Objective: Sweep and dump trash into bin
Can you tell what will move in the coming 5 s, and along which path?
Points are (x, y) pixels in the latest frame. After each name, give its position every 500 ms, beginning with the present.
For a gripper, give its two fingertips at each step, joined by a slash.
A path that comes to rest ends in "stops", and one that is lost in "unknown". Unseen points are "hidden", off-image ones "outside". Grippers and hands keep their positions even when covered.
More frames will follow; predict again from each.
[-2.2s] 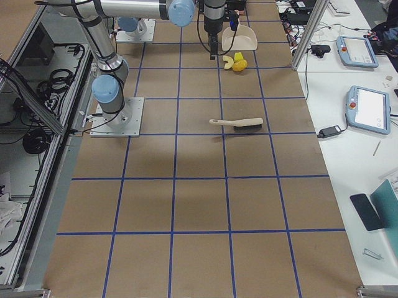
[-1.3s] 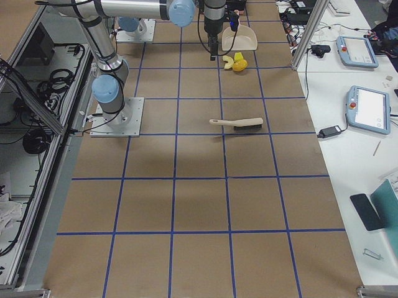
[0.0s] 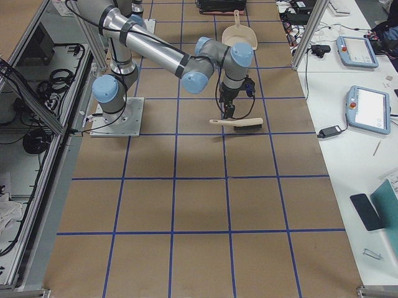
beige hand brush: (241, 124) (241, 124) (241, 124) (241, 124) (241, 124) (241, 124) (242, 123) (243, 121) (243, 108) (243, 94) (243, 81)
robot's left gripper: outside/(227, 2) (244, 11)/(231, 12) (246, 16)/(234, 16) (245, 17)/(233, 18) (243, 19)/(232, 19) (241, 19)/(234, 19) stops
robot's right gripper: (221, 103)/(225, 118) (220, 110)/(223, 125) (219, 114)/(221, 128) (217, 117)/(218, 129) (217, 120)/(218, 128) (217, 121)/(218, 128) (218, 122)/(218, 126) (219, 120)/(220, 124) (222, 108)/(222, 112) (221, 91)/(221, 95) (219, 75)/(219, 79)

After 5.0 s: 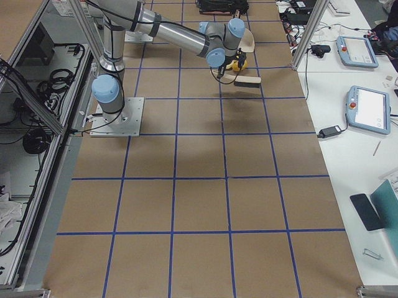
beige hand brush: (243, 81) (235, 72) (228, 68) (227, 64) (227, 58) (228, 52) (227, 46) (227, 39) (228, 37) (230, 37) (233, 39)
yellow sponge piece: (238, 57) (238, 57) (238, 57) (239, 55) (241, 51) (243, 47) (244, 43) (244, 41) hidden hidden hidden
orange-yellow lump: (239, 65) (239, 65) (240, 64) (242, 61) (245, 57) (247, 54) (247, 52) stops
pale curved scrap: (228, 61) (228, 61) (228, 61) (229, 58) (230, 53) (232, 48) (233, 45) stops
robot's right gripper: (219, 75)/(219, 78) (213, 66)/(212, 69) (206, 62)/(206, 65) (203, 59)/(202, 62) (205, 52)/(204, 55) (208, 45)/(207, 48) (208, 39)/(207, 42) (207, 31)/(206, 35) (207, 26)/(205, 29) (208, 22)/(207, 26) (213, 34)/(212, 37)

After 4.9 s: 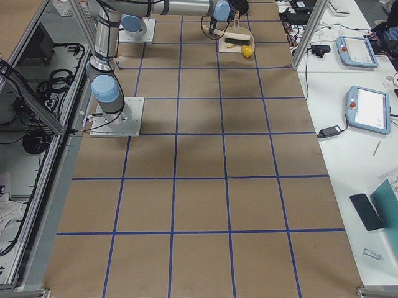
beige hand brush: (232, 37) (236, 44) (240, 50) (244, 56) (241, 53) (239, 50) (237, 48) (237, 48) (239, 51) (245, 60) (251, 69)
orange-yellow lump: (247, 51) (247, 50) (247, 50) (247, 49) (246, 47) (245, 44) (245, 43) (246, 42) (246, 43) hidden hidden
robot's right gripper: (212, 30)/(210, 33) (216, 44)/(215, 47) (221, 53)/(221, 56) (224, 54)/(224, 57) (221, 53)/(221, 56) (218, 50)/(218, 53) (217, 46)/(217, 49) (218, 45)/(217, 48) (219, 47)/(219, 50) (222, 51)/(221, 54) (229, 66)/(229, 69)

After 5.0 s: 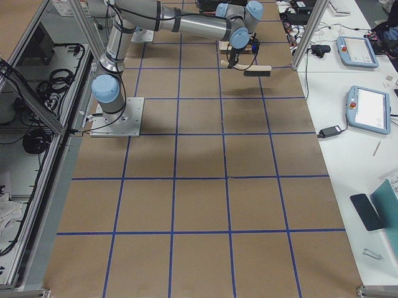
beige hand brush: (251, 70) (251, 85) (250, 101) (249, 115) (247, 122) (247, 123) stops
beige dustpan: (236, 37) (233, 24) (229, 11) (226, 1) hidden hidden hidden hidden hidden hidden hidden
robot's left gripper: (238, 18)/(233, 18) (235, 7)/(231, 7) outside outside outside outside outside outside outside outside outside
robot's right gripper: (229, 66)/(229, 69) (228, 89)/(228, 93) (226, 104)/(225, 108) (225, 111)/(225, 115) (223, 118)/(223, 122) (223, 119)/(223, 123) (223, 120)/(223, 124) (222, 121)/(223, 125) (222, 121)/(222, 126) (223, 117)/(223, 129) (228, 109)/(229, 124)

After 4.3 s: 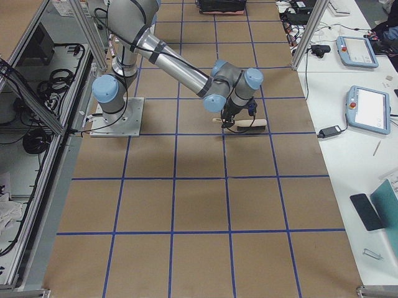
beige dustpan: hidden hidden hidden hidden hidden hidden hidden hidden (231, 3) (233, 12) (236, 25)
robot's left gripper: outside outside outside outside outside outside outside outside outside outside (239, 8)/(235, 8)
robot's right gripper: (222, 119)/(223, 127) (225, 113)/(226, 128) (228, 98)/(229, 112) (225, 77)/(228, 90) (224, 64)/(227, 75) (222, 61)/(226, 73) (220, 55)/(224, 66) (216, 44)/(219, 56) (217, 46)/(219, 59) stops

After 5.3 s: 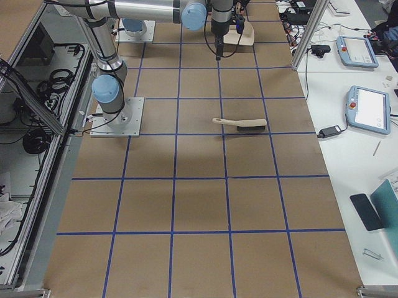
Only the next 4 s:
robot's left gripper: (240, 13)/(235, 13) (240, 16)/(236, 16) (241, 17)/(236, 17) (241, 18)/(235, 17) (243, 10)/(234, 10) (241, 1)/(232, 2) outside outside outside

